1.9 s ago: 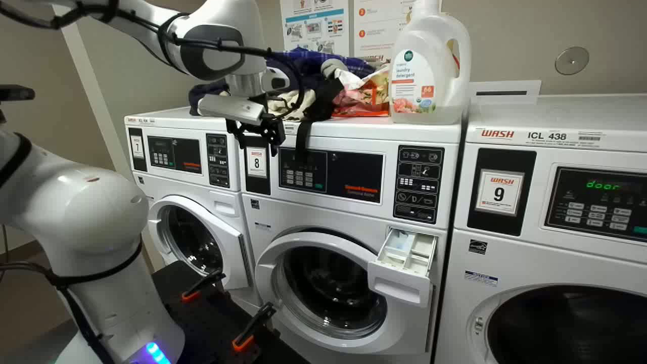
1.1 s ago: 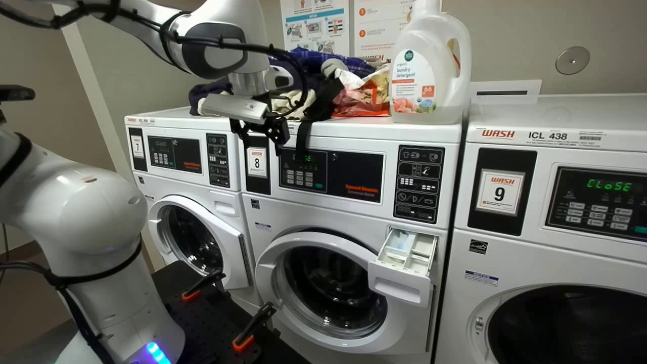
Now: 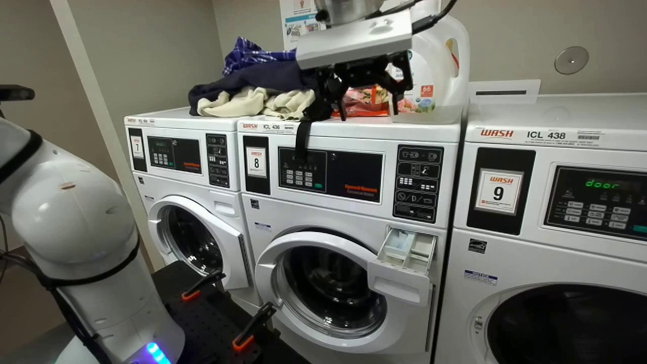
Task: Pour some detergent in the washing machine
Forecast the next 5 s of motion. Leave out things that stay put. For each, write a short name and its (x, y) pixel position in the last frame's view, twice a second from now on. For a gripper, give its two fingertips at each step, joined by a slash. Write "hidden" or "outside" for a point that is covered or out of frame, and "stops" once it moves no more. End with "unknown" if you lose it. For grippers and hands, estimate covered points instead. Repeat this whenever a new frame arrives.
white laundry detergent bottle: (430, 67) (430, 67) (430, 67) (430, 67) (431, 67) (432, 66) (436, 66) (438, 65) (431, 66) (409, 49) (403, 76)
gripper: (392, 112)/(345, 119) (465, 67)/(415, 85) (494, 42)/(444, 62) (500, 39)/(453, 58) (508, 57)/(463, 72) (502, 36)/(459, 53) (487, 47)/(464, 55) (478, 53)/(468, 56) (472, 52)/(462, 55) (453, 35)/(442, 37) (451, 38)/(438, 42)

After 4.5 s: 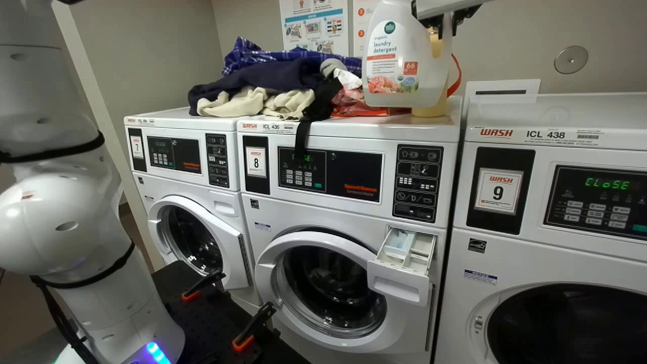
white laundry detergent bottle: (407, 48) (403, 78) (398, 109) (380, 153) (357, 192) (342, 214) (336, 219) (335, 209) (335, 199) (332, 196) (321, 195)
gripper: (452, 33)/(441, 36) (451, 40)/(438, 44) (457, 80)/(443, 84) (442, 138)/(429, 139) (418, 196)/(405, 193) (390, 236)/(380, 230) (376, 253)/(368, 244) (365, 251)/(360, 240) (354, 236)/(350, 226) (346, 238)/(344, 228) (333, 241)/(332, 231)

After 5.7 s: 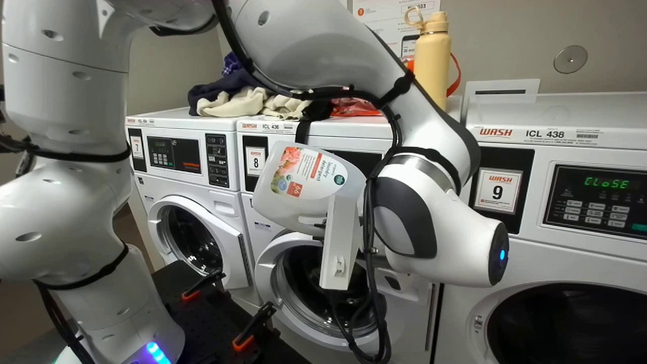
white laundry detergent bottle: (312, 191) (314, 189) (316, 186) (313, 187) (311, 186) (313, 186) (315, 183) (320, 175) (328, 164) (358, 122) (394, 87)
gripper: (317, 239)/(318, 229) (318, 238)/(320, 228) (317, 233)/(319, 224) (310, 234)/(313, 225) (308, 233)/(311, 223) (310, 232)/(313, 223) (318, 235)/(320, 225) (323, 222)/(323, 212) (353, 202)/(349, 193) (404, 143)/(395, 137) (447, 81)/(434, 80)

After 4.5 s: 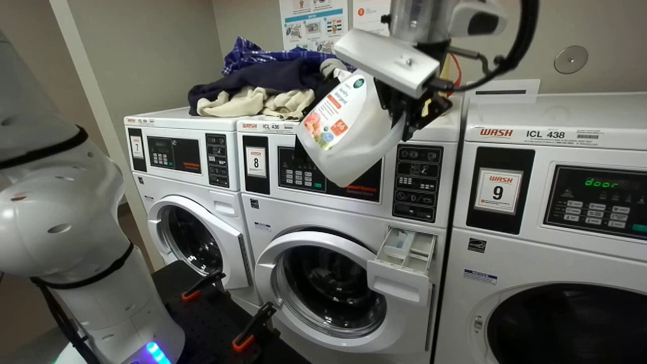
white laundry detergent bottle: (360, 119) (396, 84) (421, 58) (435, 48) (433, 51) (424, 57) (420, 64) stops
gripper: (407, 138)/(398, 132) (449, 78)/(437, 77) (477, 35)/(464, 38) (491, 8)/(477, 14) (487, 21)/(475, 25) (469, 35)/(458, 38) (457, 48)/(447, 51) (458, 54)/(448, 56) (474, 42)/(444, 50) (481, 41)/(442, 50) (481, 35)/(441, 44)

